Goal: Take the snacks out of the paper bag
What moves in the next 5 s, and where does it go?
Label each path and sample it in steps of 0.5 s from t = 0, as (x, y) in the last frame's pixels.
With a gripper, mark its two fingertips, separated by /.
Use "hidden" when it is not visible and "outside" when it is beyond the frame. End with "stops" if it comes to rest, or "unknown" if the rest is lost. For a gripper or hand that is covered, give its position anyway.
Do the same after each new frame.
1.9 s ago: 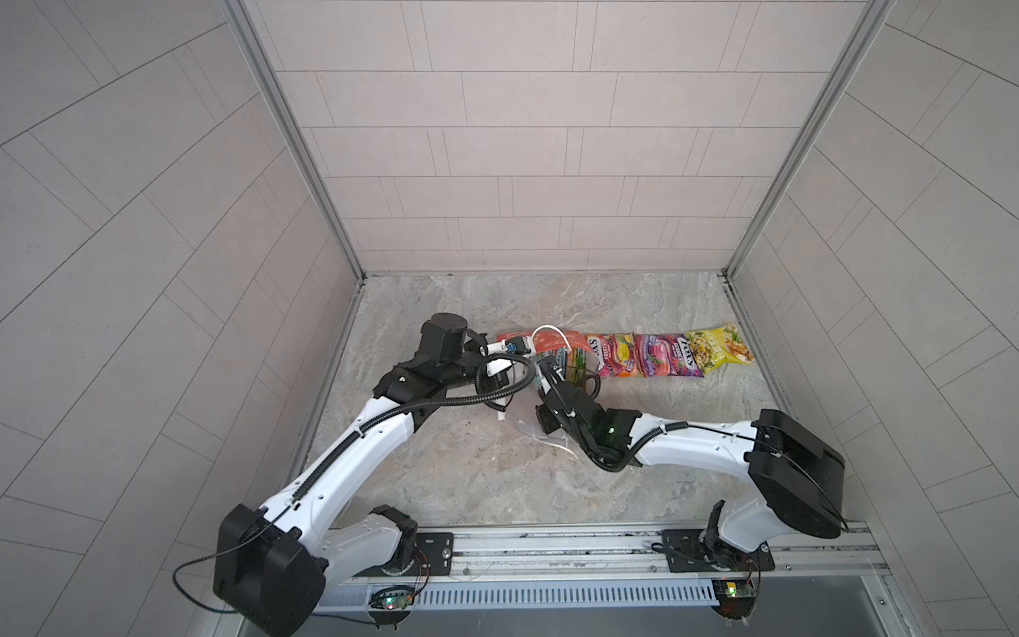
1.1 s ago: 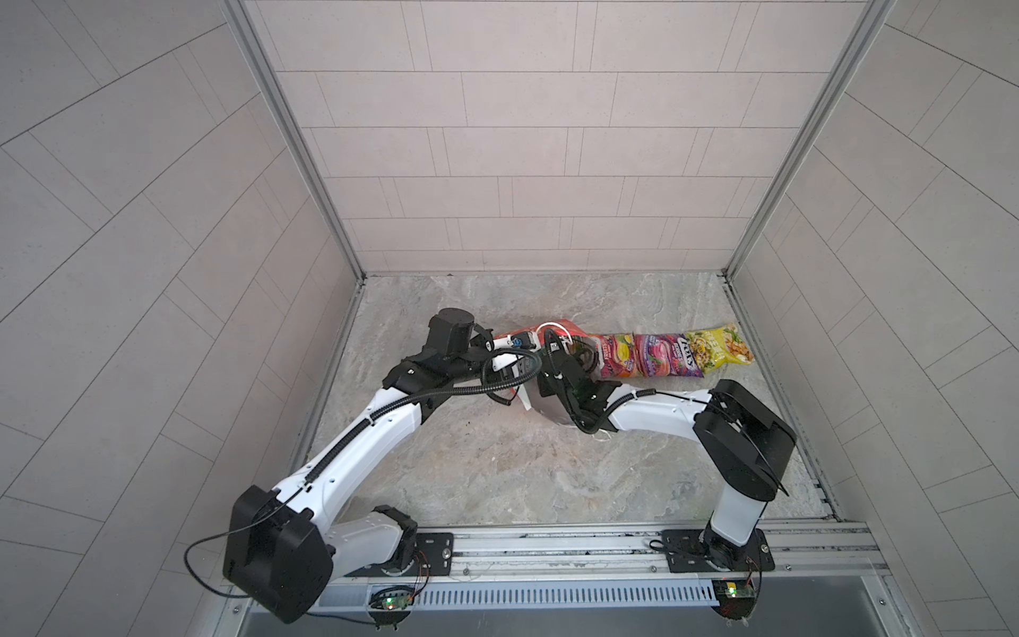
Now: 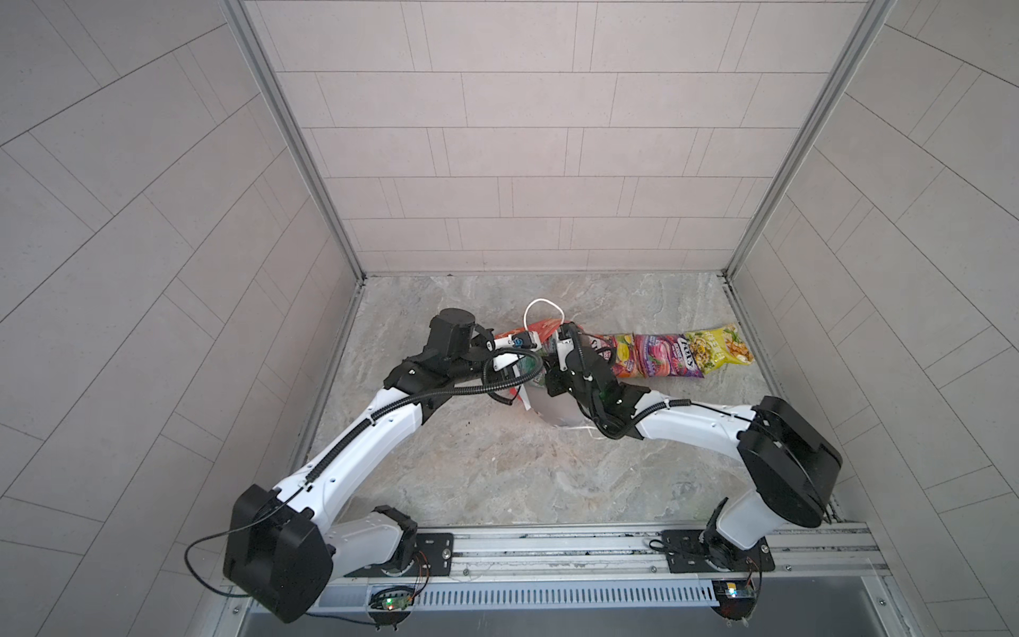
right gripper: (540, 357)/(553, 352) (538, 356)/(552, 352) (532, 355)/(546, 350) (534, 356)/(542, 352) (542, 358)/(546, 355) (552, 358)/(557, 355) (561, 361)/(567, 356) (557, 372)/(569, 365) (548, 375)/(564, 368) (541, 381)/(559, 373) (532, 408)/(554, 397)

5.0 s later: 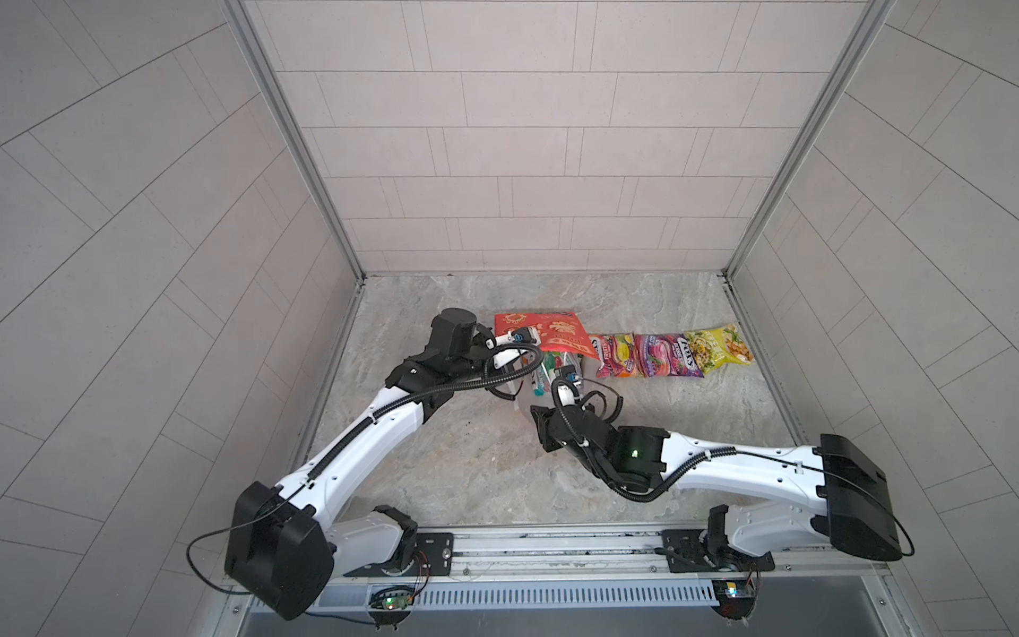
teal snack packet: (549, 369) (549, 369) (551, 369) (552, 369) (552, 368) (549, 365) (549, 365) (552, 368) (558, 372) (561, 374) (595, 357)
right gripper: (532, 408)/(554, 397) (548, 398)/(568, 389) (546, 395)/(567, 387) (545, 386)/(565, 379) (543, 378)/(562, 372) (545, 374)/(556, 370) (549, 374)/(554, 373) (555, 378)/(560, 377) (564, 384)/(568, 383) (567, 385)/(571, 383) (599, 371)/(603, 368)

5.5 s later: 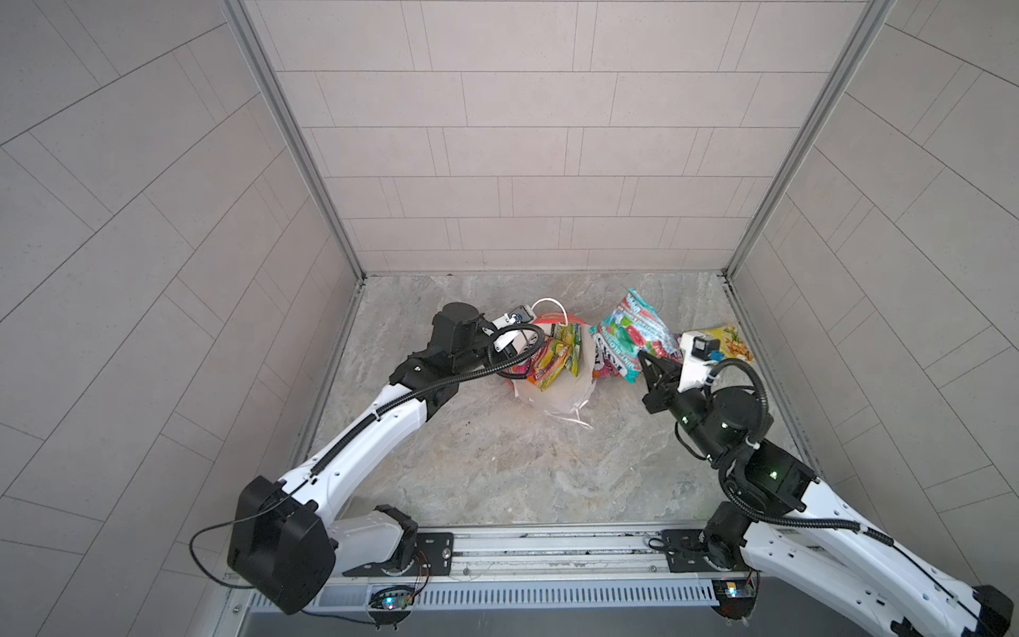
teal snack packet: (635, 336) (718, 366) (725, 383) (729, 390) (730, 390) (732, 390) stops
right gripper: (639, 354)/(643, 350) (712, 373)/(716, 369) (718, 381)/(723, 378) (724, 386)/(729, 383) (731, 387)/(735, 384) (737, 388)/(742, 385) (726, 388)/(735, 382) (698, 390)/(712, 381) (697, 397)/(712, 388) (699, 392)/(714, 383) (636, 350)/(651, 345)

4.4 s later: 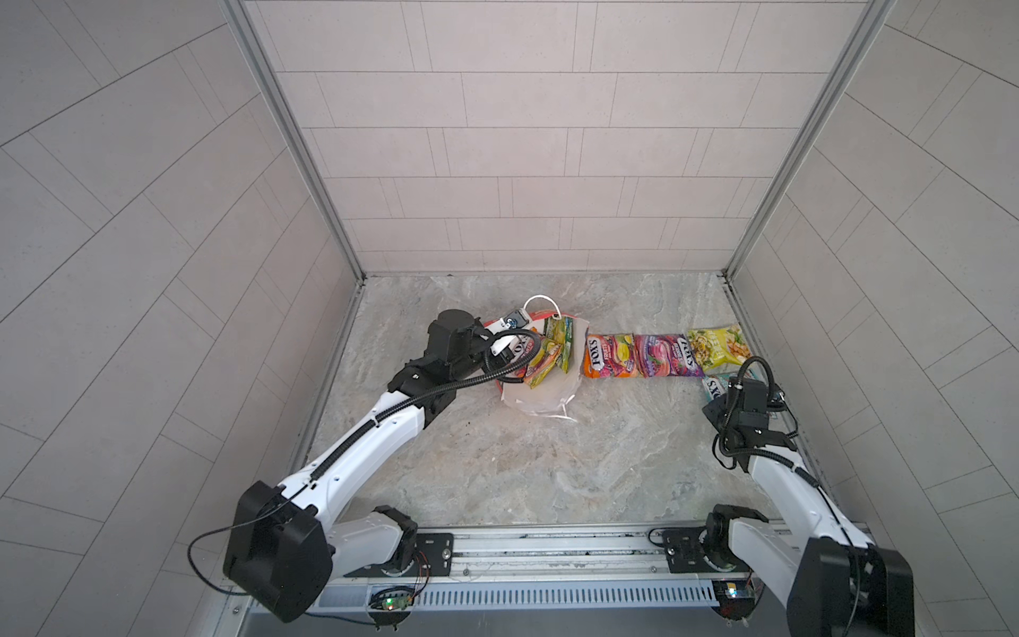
left gripper: (525, 318)/(527, 323) (529, 323)/(530, 328) (533, 334)/(534, 339) (536, 342)/(536, 347) (538, 339)/(538, 344) (538, 341)/(538, 346) stops
right gripper: (709, 403)/(723, 393) (662, 349)/(677, 342) (590, 365)/(605, 359) (538, 384)/(554, 376) (547, 375)/(564, 369) (536, 370)/(553, 362) (533, 366)/(548, 359) (536, 367)/(545, 361) (542, 371)/(550, 366) (548, 375)/(554, 371) (556, 379)/(561, 376)

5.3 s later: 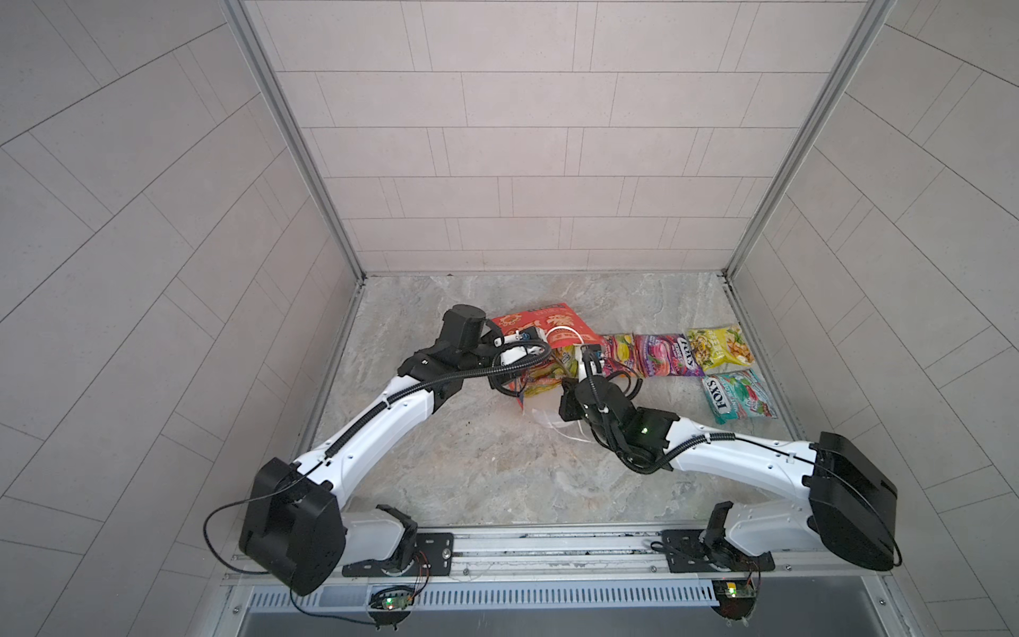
left gripper: (546, 342)/(546, 347) (546, 342)/(546, 347) (546, 342)/(546, 347) (546, 342)/(546, 347) (546, 342)/(546, 347) (546, 342)/(546, 347) (546, 342)/(546, 347) (546, 342)/(546, 346) (545, 338)/(545, 342) (542, 330)/(543, 334) (538, 321)/(540, 326)
right gripper: (562, 382)/(568, 379) (565, 381)/(576, 377) (552, 392)/(566, 385) (539, 396)/(555, 385) (529, 390)/(545, 375) (533, 384)/(548, 371) (535, 380)/(544, 373) (540, 380)/(545, 377) (548, 384)/(553, 381) (555, 382)/(558, 378) (560, 369)/(563, 366)

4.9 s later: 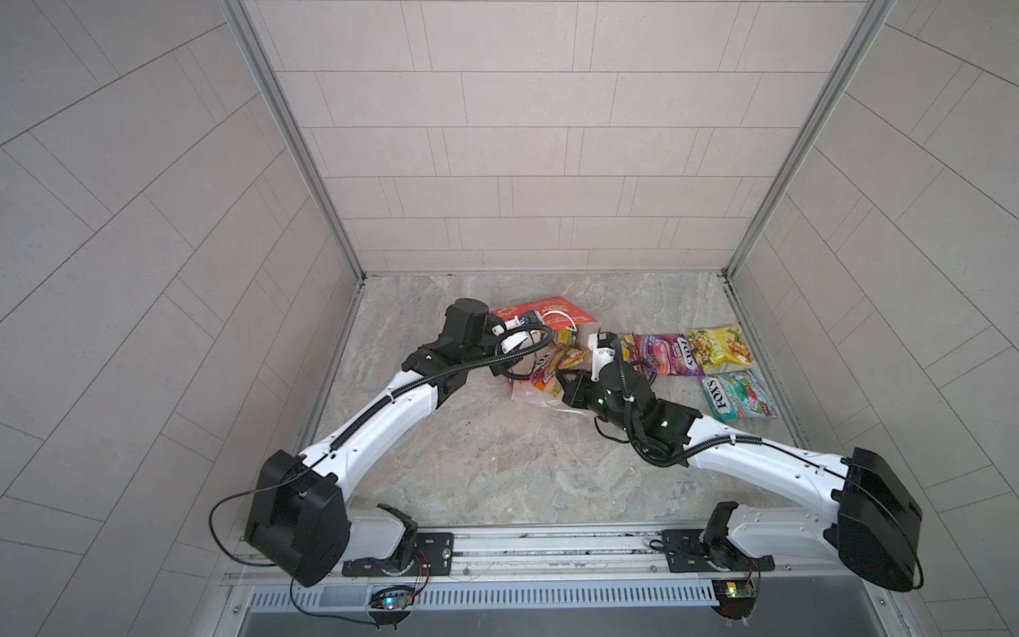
red paper bag: (545, 350) (539, 340) (533, 332) (533, 338) (537, 347) stops
orange snack packet: (559, 371) (573, 354) (615, 348) (653, 360) (668, 376) (675, 391) (680, 395) (680, 397) stops
green and yellow snack packet: (565, 341) (556, 333) (541, 325) (537, 330) (544, 340) (549, 344) stops
left gripper: (540, 323)/(541, 328) (533, 313)/(535, 318) (523, 302)/(524, 307) (518, 303)/(520, 308) (520, 310)/(521, 315) stops
right gripper: (556, 373)/(559, 369) (577, 354)/(580, 351) (620, 342)/(624, 339) (658, 354)/(662, 350) (676, 372)/(679, 369) (683, 386)/(686, 383) (689, 400)/(693, 397) (686, 406)/(694, 400) (688, 394)/(701, 388) (610, 375)/(625, 369) (545, 371)/(562, 365)

